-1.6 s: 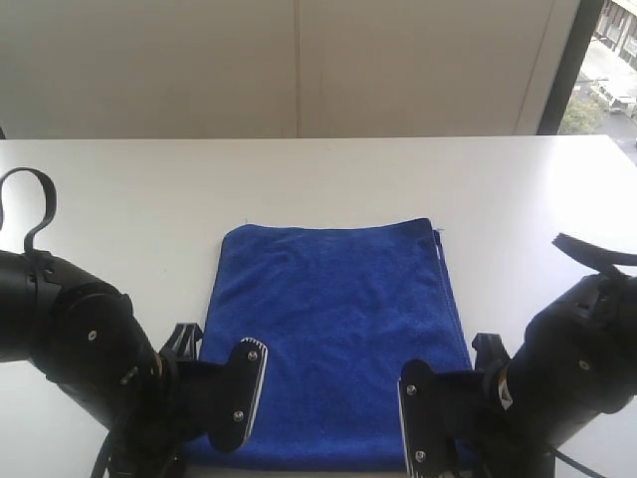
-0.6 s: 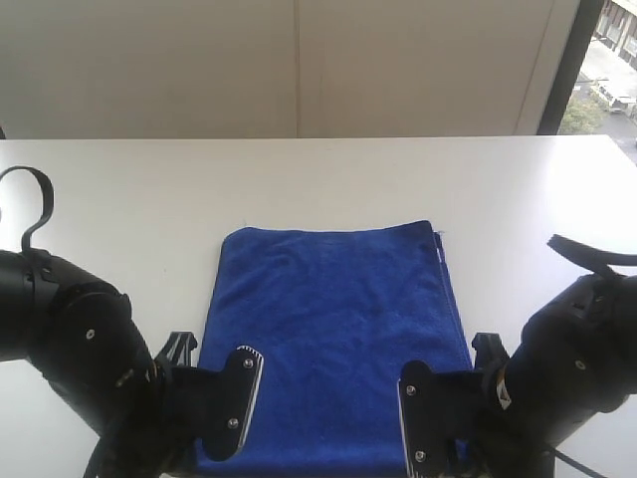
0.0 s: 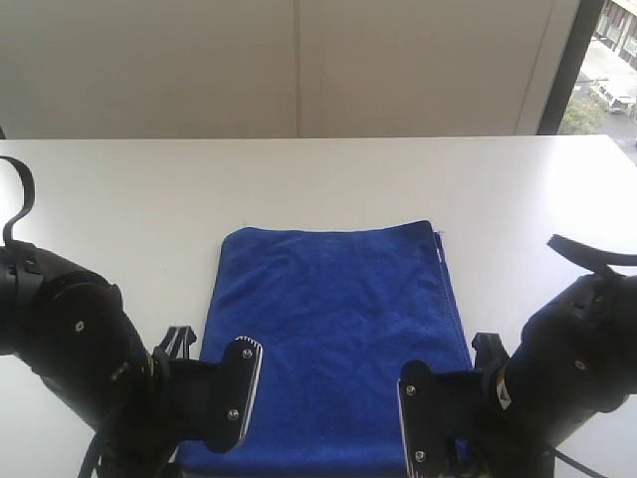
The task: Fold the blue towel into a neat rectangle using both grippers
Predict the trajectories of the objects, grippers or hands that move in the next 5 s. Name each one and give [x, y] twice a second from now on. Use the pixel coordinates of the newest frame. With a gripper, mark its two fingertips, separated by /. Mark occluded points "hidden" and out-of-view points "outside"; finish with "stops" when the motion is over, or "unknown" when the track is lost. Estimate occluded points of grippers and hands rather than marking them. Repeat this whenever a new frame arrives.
blue towel: [332, 352] [332, 353] [333, 358] [334, 373] [329, 356] [325, 338] [333, 323] [343, 310] [339, 302] stops
robot's left gripper: [251, 365]/[248, 432] [255, 375]/[253, 428] [257, 395]/[257, 404] [221, 399]/[220, 408] [241, 335]/[241, 344] [231, 258]/[233, 266] [258, 230]/[260, 238] [264, 174]/[267, 180] [259, 184]/[262, 189] [259, 195]/[262, 200] [257, 175]/[270, 198]
robot's right gripper: [485, 476]/[484, 474] [485, 476]/[485, 475] [485, 476]/[485, 475] outside [492, 385]/[493, 382] [487, 334]/[487, 332] [464, 286]/[465, 285] [454, 248]/[455, 246] [431, 236]/[432, 235] [439, 253]/[440, 252] [436, 252]/[447, 239]

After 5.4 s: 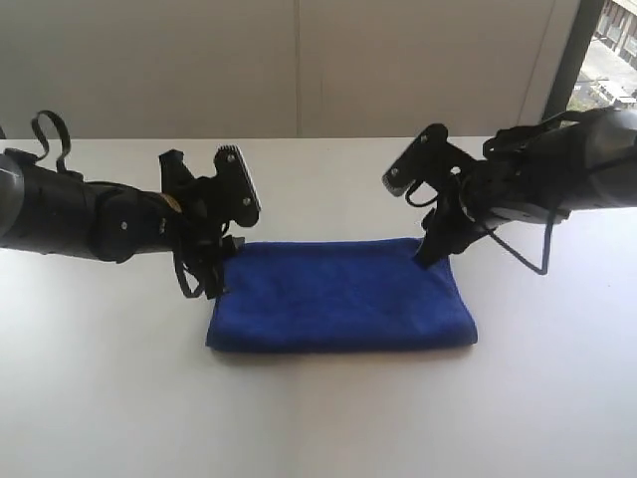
robot's left gripper: [243, 129]/[271, 172] [206, 141]/[209, 144] outside outside outside outside outside outside stops
robot's right gripper: [438, 228]/[464, 200] [498, 187]/[499, 187] outside outside outside outside outside outside outside outside [629, 382]/[630, 382]

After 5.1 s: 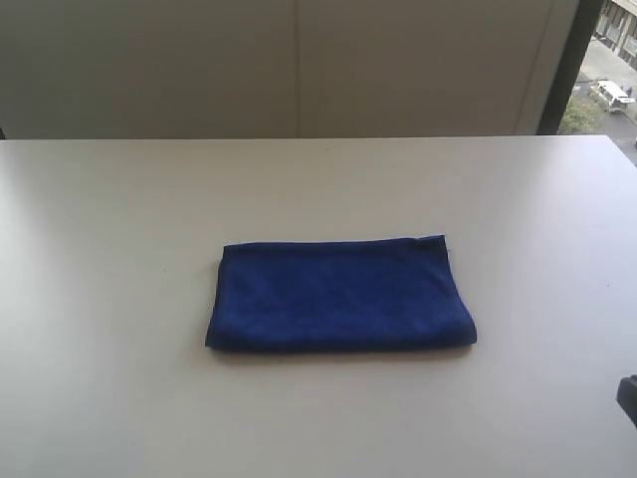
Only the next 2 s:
robot's right gripper: [633, 394]/[633, 394] outside outside outside outside

